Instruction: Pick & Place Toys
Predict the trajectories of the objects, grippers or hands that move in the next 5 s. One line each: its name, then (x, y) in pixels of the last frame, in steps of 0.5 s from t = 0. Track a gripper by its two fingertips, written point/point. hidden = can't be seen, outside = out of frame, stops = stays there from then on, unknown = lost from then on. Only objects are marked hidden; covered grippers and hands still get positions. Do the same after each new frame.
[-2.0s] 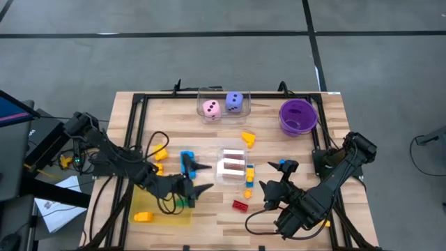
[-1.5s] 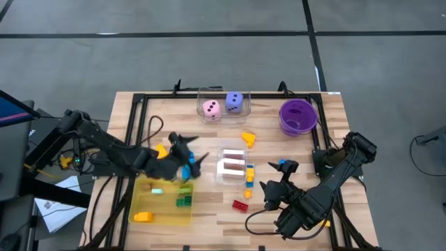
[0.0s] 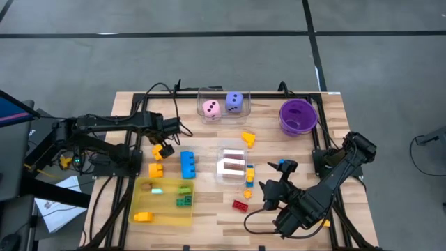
large yellow toy block: (160, 152) (160, 152) (160, 152) (160, 153) (160, 154) (160, 155) (166, 146) (185, 148) (205, 183) (217, 203) (218, 214)
robot's left gripper: (157, 135)/(166, 149) (154, 145)/(162, 159) (155, 144)/(164, 158) (154, 146)/(163, 160) (158, 150)/(165, 161) (159, 150)/(164, 160) (167, 143)/(171, 154) (184, 144)/(185, 155) (207, 178)/(199, 191) (224, 199)/(212, 211) (223, 213)/(209, 223)
robot's right gripper: (259, 181)/(267, 163) (259, 182)/(268, 163) (259, 182)/(268, 163) (259, 182)/(268, 163) (259, 182)/(268, 163) (260, 182)/(268, 164) (259, 181)/(267, 163) (257, 180)/(265, 162) (244, 192)/(249, 172) (239, 204)/(242, 183) (232, 224)/(229, 201)

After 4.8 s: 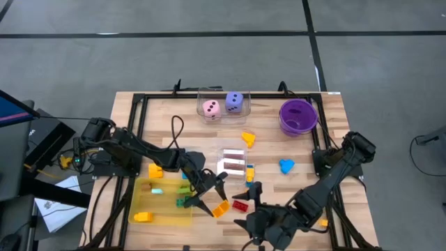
large yellow toy block: (221, 208) (214, 222) (213, 223) (208, 224) (195, 226) (169, 218) hidden hidden hidden hidden hidden
robot's left gripper: (227, 205)/(214, 216) (220, 219)/(205, 228) (219, 219)/(204, 229) (218, 217)/(204, 226) (197, 225)/(188, 234) (168, 203)/(166, 216) (161, 197)/(160, 211) (163, 197)/(163, 211) (159, 201)/(159, 216) stops
robot's right gripper: (233, 220)/(232, 197) (228, 230)/(222, 207) (225, 235)/(216, 213) (224, 237)/(215, 216) (237, 239)/(230, 216) (241, 237)/(235, 214) stops

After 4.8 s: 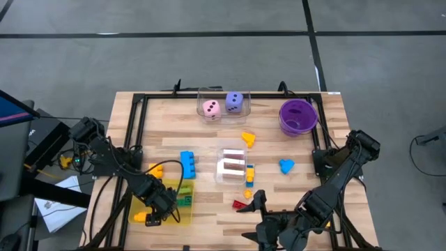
robot's left gripper: (157, 201)/(155, 217) (159, 201)/(158, 218) (169, 206)/(169, 207) (168, 210)/(168, 210) (165, 215)/(165, 215) (172, 215)/(172, 215) (189, 187)/(188, 188) (203, 171)/(203, 180) (206, 178)/(205, 191) stops
robot's right gripper: (241, 235)/(237, 212) (241, 235)/(237, 212) (241, 234)/(237, 212) (242, 235)/(238, 213) (243, 235)/(238, 212) (243, 235)/(238, 212) (243, 235)/(238, 212) (245, 227)/(242, 205) (250, 212)/(251, 191) (260, 169)/(272, 154) (283, 196)/(290, 179)

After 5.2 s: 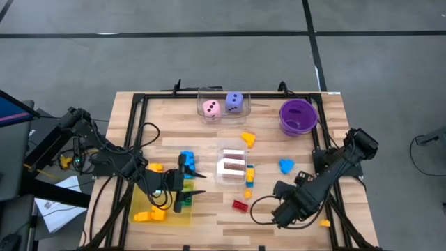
small yellow toy block: (325, 223) (325, 223) (325, 223) (325, 223) (325, 223) (325, 223) (325, 223) (326, 225) (325, 224) hidden (265, 197)
robot's right gripper: (290, 204)/(297, 188) (305, 218)/(312, 202) (318, 226)/(322, 209) (323, 229)/(326, 211) (327, 231)/(328, 213) (326, 231)/(327, 216) (325, 229)/(326, 220) (325, 226)/(326, 222) (324, 225)/(325, 221) (306, 214)/(306, 210) (266, 199)/(267, 195)

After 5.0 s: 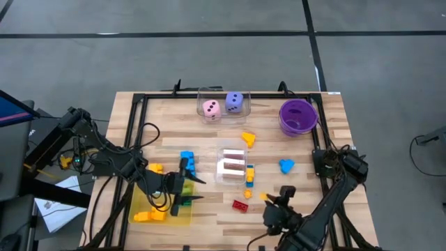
small yellow toy block: (265, 197) (257, 197) (249, 197) (242, 198) (235, 200) (225, 195) (225, 194) (224, 193) (223, 191) (222, 183) (224, 171)
robot's left gripper: (206, 184)/(204, 196) (208, 187)/(205, 199) (217, 189)/(214, 200) (224, 192)/(223, 200) (223, 196)/(222, 211) (225, 188)/(225, 204) (225, 187)/(226, 200) (226, 186)/(227, 196) (228, 186)/(228, 191) (226, 178)/(227, 183) (223, 166)/(224, 171)
robot's right gripper: (266, 199)/(267, 195) (261, 181)/(263, 177) (252, 186)/(254, 183) (244, 203)/(244, 199) (236, 205)/(237, 201) (226, 196)/(227, 192) (226, 196)/(227, 192) (226, 196)/(227, 192) (226, 196)/(227, 191) (228, 199)/(230, 191) (239, 196)/(244, 188)

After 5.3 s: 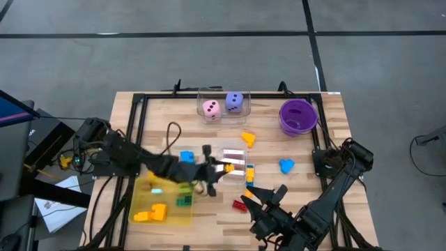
small yellow toy block: (229, 168) (204, 189) hidden hidden hidden hidden hidden hidden hidden hidden hidden
robot's left gripper: (231, 163)/(232, 168) (208, 184)/(207, 189) (186, 191)/(184, 196) (165, 204)/(164, 209) (156, 215)/(154, 220) (157, 215)/(155, 220) (157, 214)/(155, 221) (155, 212)/(153, 221) (158, 209)/(155, 221) (184, 216)/(179, 228) (203, 207)/(199, 221)
robot's right gripper: (241, 195)/(246, 186) (243, 197)/(248, 188) (244, 197)/(249, 188) (245, 199)/(250, 190) (243, 196)/(248, 187) (243, 197)/(249, 188) (243, 197)/(249, 188) (243, 197)/(249, 188) (243, 197)/(249, 188) (243, 197)/(249, 188) (248, 204)/(254, 194)

